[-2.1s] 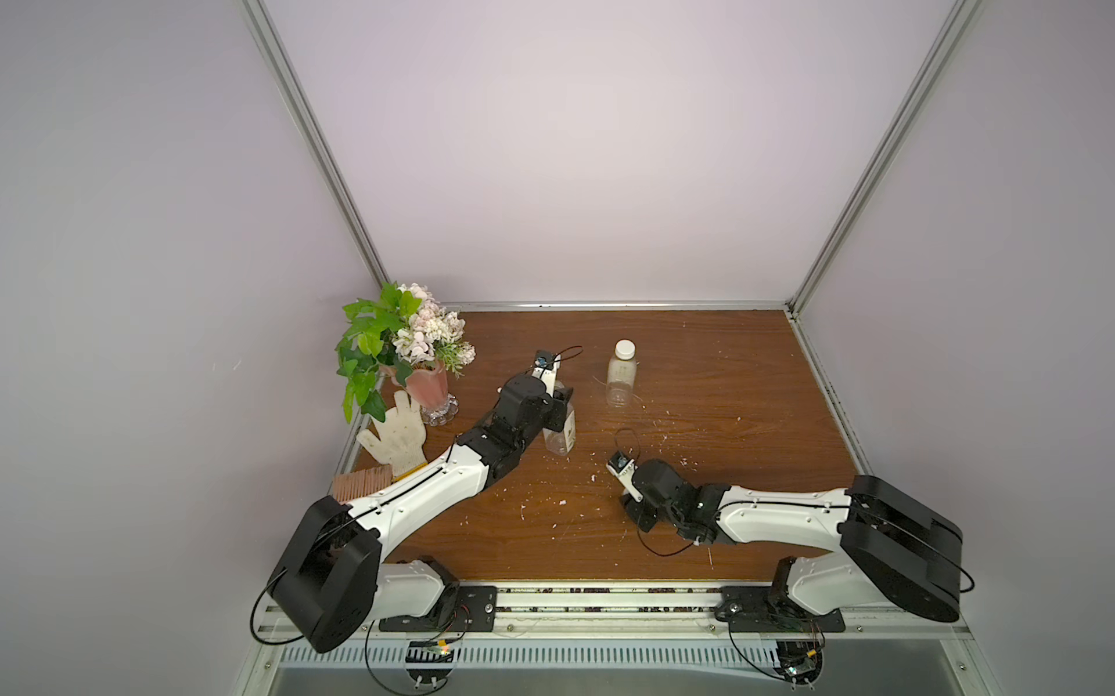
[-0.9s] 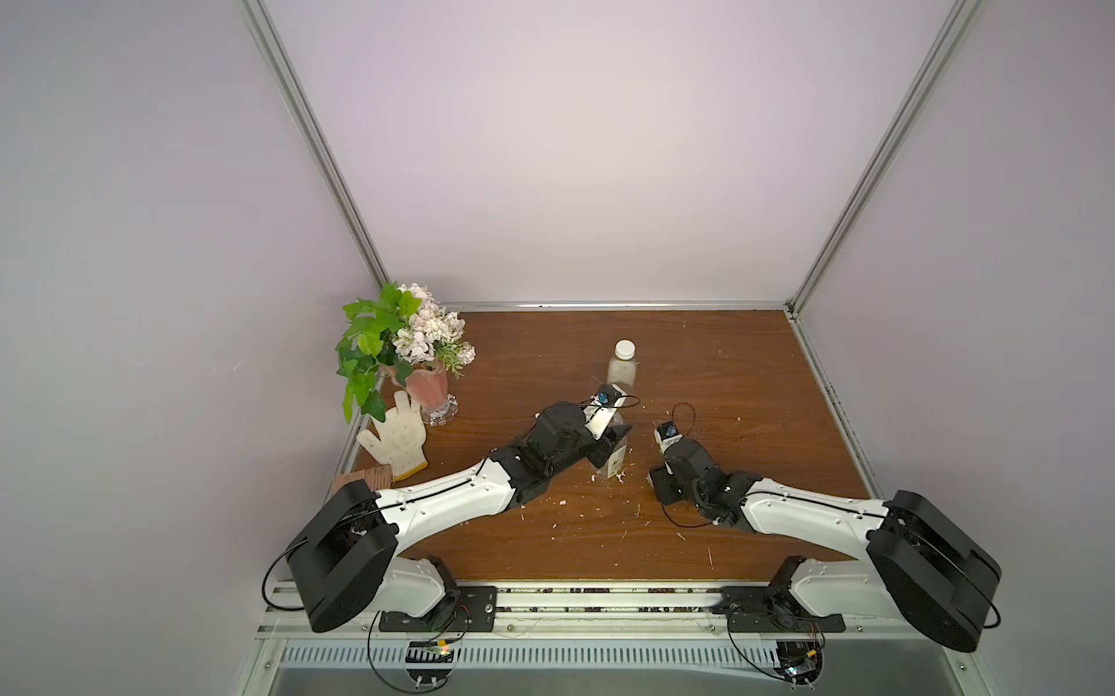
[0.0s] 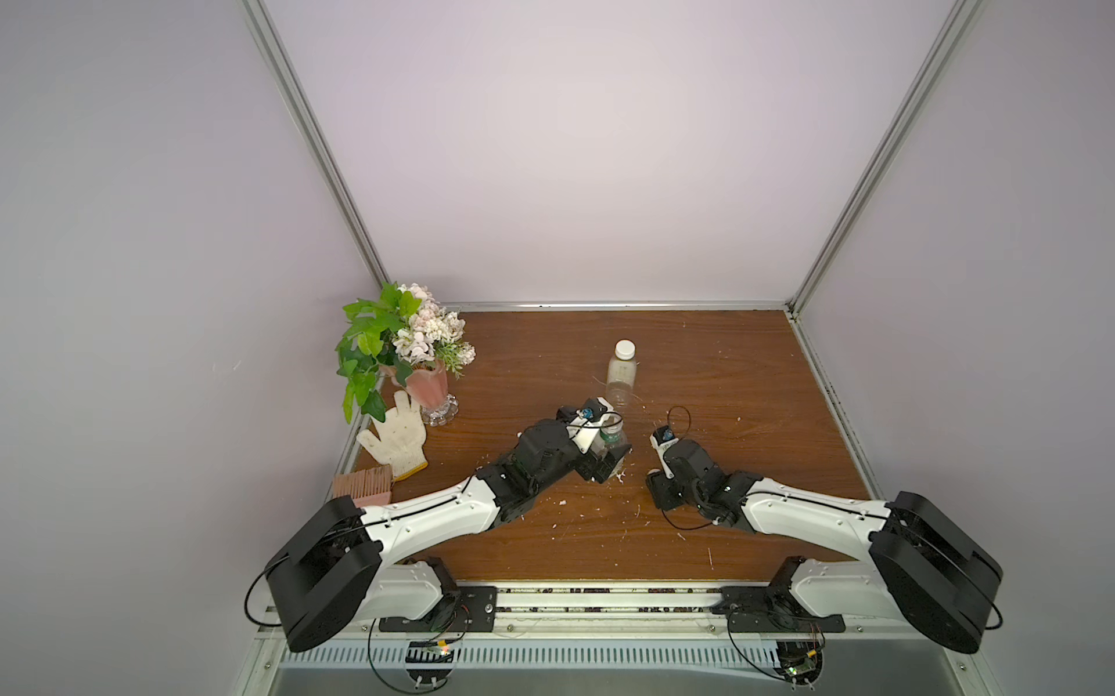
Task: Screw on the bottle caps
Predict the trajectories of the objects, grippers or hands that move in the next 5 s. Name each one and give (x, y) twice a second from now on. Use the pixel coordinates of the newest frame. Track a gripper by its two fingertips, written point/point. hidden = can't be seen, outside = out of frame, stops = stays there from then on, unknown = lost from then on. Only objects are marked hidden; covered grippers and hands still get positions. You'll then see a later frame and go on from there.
robot's left gripper: (595, 414)/(627, 444) (584, 427)/(616, 459) (591, 423)/(620, 457) (597, 429)/(621, 460) (600, 432)/(620, 457) (603, 429)/(622, 453) (604, 432)/(619, 451) (603, 432)/(618, 450) (603, 434)/(618, 452) (605, 435)/(619, 454) (611, 440)/(624, 459)

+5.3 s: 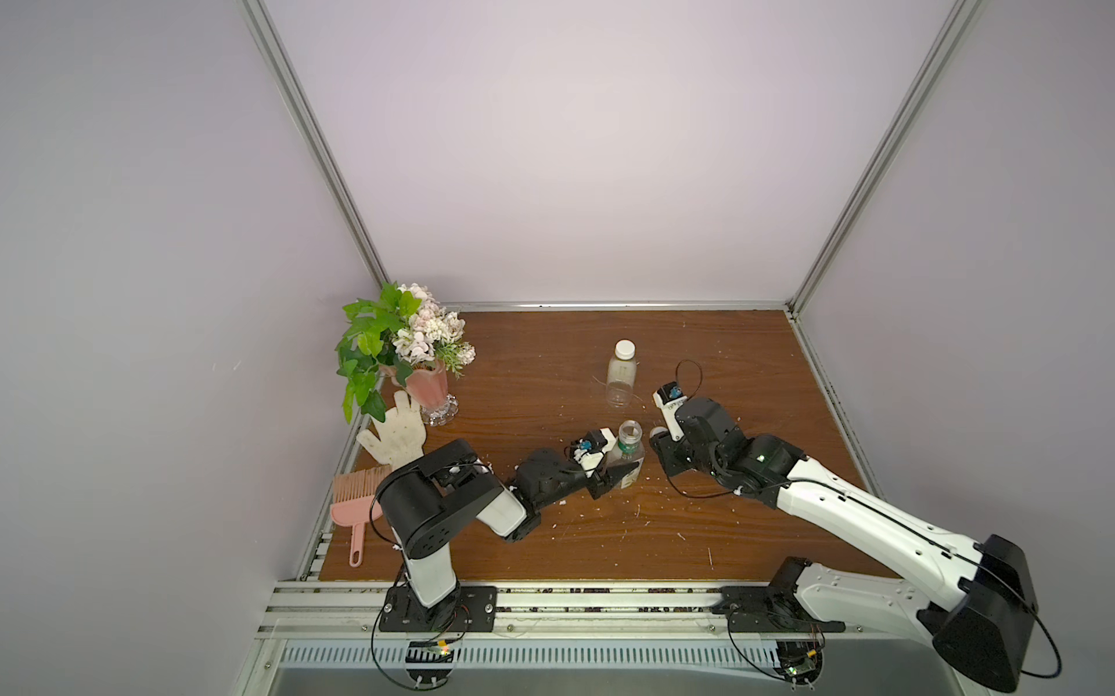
clear bottle with green label: (627, 458) (633, 461) (638, 465) (640, 468) stops
robot's left gripper: (623, 443)/(635, 463) (631, 445)/(643, 465) (638, 450)/(648, 472) stops

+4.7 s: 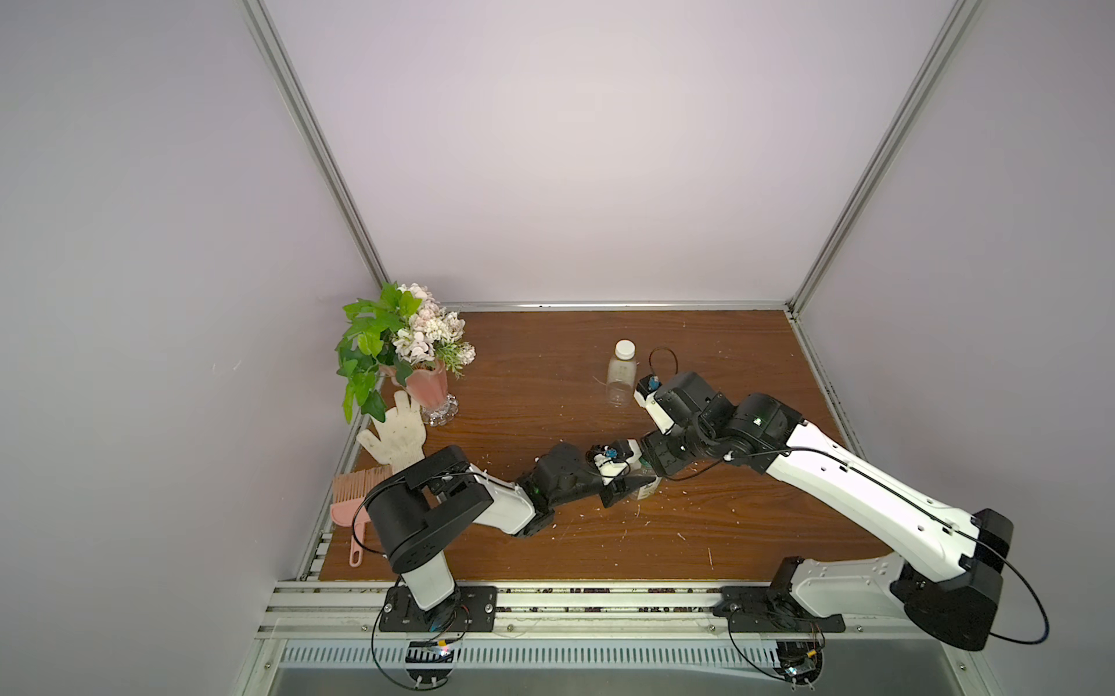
clear bottle with green label: (643, 472) (645, 474) (647, 476) (649, 478) (649, 482) (648, 489) (644, 493) (641, 495) (639, 496) (639, 490) (636, 482)
robot's left gripper: (643, 456)/(651, 475) (643, 457)/(651, 476) (646, 462)/(653, 482) (647, 464)/(653, 485) (648, 467)/(654, 487) (646, 473)/(652, 494) (638, 480)/(642, 501) (637, 482)/(641, 503) (637, 482)/(641, 503) (634, 472)/(640, 492) (632, 463)/(640, 482)
robot's right gripper: (642, 452)/(667, 437) (643, 454)/(672, 437) (643, 452)/(672, 435) (642, 449)/(670, 432) (638, 443)/(668, 425) (649, 437)/(680, 414) (651, 480)/(669, 447) (643, 487)/(657, 455) (643, 482)/(652, 462) (641, 474)/(653, 457) (637, 464)/(658, 445)

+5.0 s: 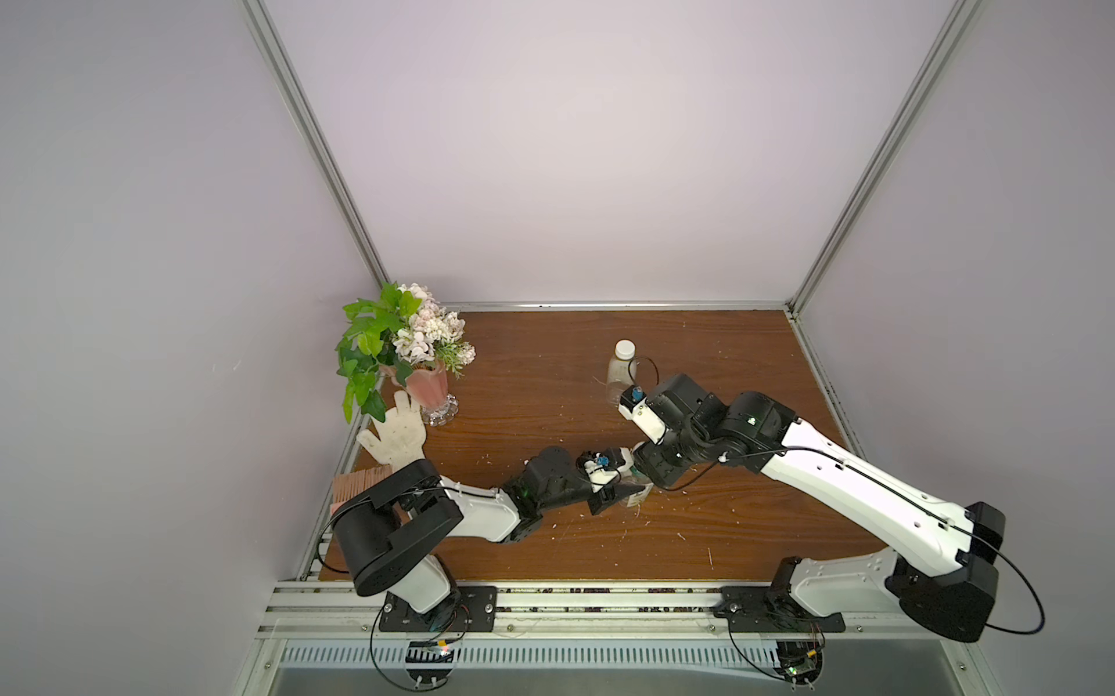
white bottle cap: (643, 454) (646, 461) (652, 475) (652, 475) (653, 475) (647, 452) (646, 439) (656, 452) (653, 469) stops
robot's left gripper: (632, 463)/(640, 482) (637, 476)/(642, 496) (642, 488)/(645, 510) (643, 488)/(645, 510) (644, 488)/(646, 510) (631, 459)/(640, 478) (631, 450)/(641, 467) (643, 467)/(650, 486) (639, 482)/(643, 502) stops
robot's right gripper: (637, 464)/(658, 445) (647, 469)/(671, 437) (651, 494)/(664, 458) (649, 491)/(659, 463) (649, 485)/(656, 467) (643, 454)/(657, 442) (639, 434)/(656, 429) (640, 422)/(667, 416) (660, 440)/(682, 418) (643, 487)/(655, 457) (646, 488)/(657, 460)

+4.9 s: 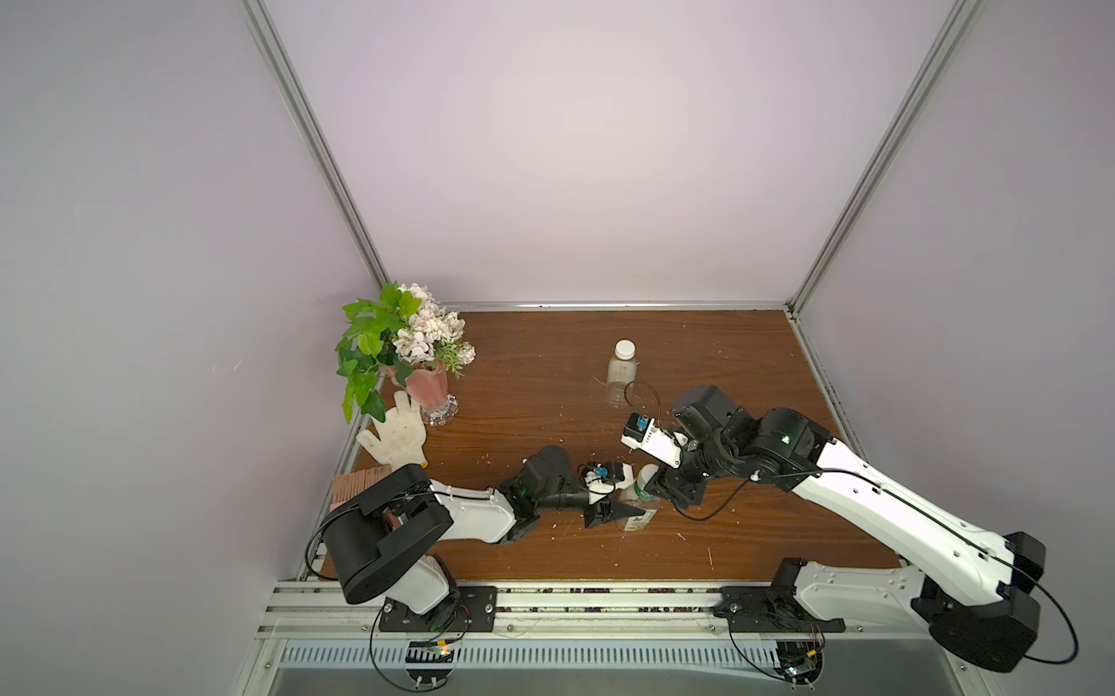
clear bottle with green label: (639, 499) (639, 499) (632, 477) (630, 468) (635, 482) (638, 494) (638, 496) (638, 496) (631, 484) (624, 472) (624, 474)
white bottle cap: (650, 473) (650, 473) (648, 450) (648, 443) (650, 458) (653, 471) (652, 472) (652, 472) (645, 458) (637, 445) (636, 445)
robot's left gripper: (638, 487)/(641, 507) (637, 486)/(640, 506) (622, 447)/(632, 464) (626, 445)/(636, 462) (634, 464)/(641, 482) (636, 483)/(641, 503) (636, 483)/(640, 502) (635, 482)/(639, 501) (625, 460)/(633, 478) stops
robot's right gripper: (647, 488)/(658, 459) (646, 483)/(654, 465) (639, 441)/(653, 432) (640, 433)/(657, 430) (649, 416)/(678, 404) (652, 468)/(667, 443) (649, 482)/(661, 458) (648, 482)/(657, 463) (641, 456)/(654, 445) (631, 443)/(647, 437) (629, 444)/(644, 438)

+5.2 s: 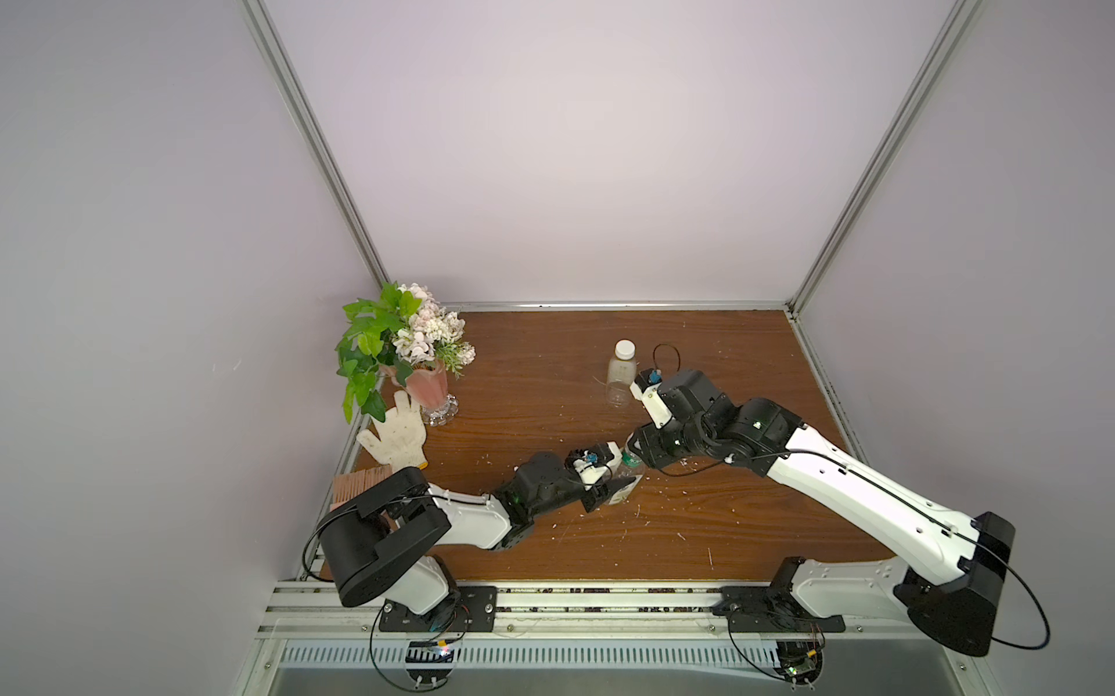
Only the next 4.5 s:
clear bottle with green label: (624, 475) (626, 472) (629, 476) (633, 479) (636, 484) (634, 487) (633, 486) (627, 475) (619, 464) (612, 443)
white bottle cap: (636, 445) (638, 442) (640, 446) (641, 450) (641, 456) (638, 458) (637, 456) (631, 445) (624, 432) (614, 415)
robot's left gripper: (622, 457)/(632, 477) (619, 446)/(631, 462) (621, 445)/(633, 462) (627, 462)/(634, 481) (630, 472)/(636, 491) (629, 474)/(635, 493) (629, 474)/(635, 493) (619, 462)/(627, 479) (611, 452)/(621, 467) (601, 433)/(614, 446)
robot's right gripper: (630, 445)/(645, 438) (632, 434)/(648, 431) (621, 432)/(645, 422) (638, 457)/(655, 435) (638, 467)/(647, 451) (634, 468)/(645, 451) (632, 469)/(642, 454) (624, 455)/(638, 445) (621, 447)/(634, 441) (638, 436)/(668, 416)

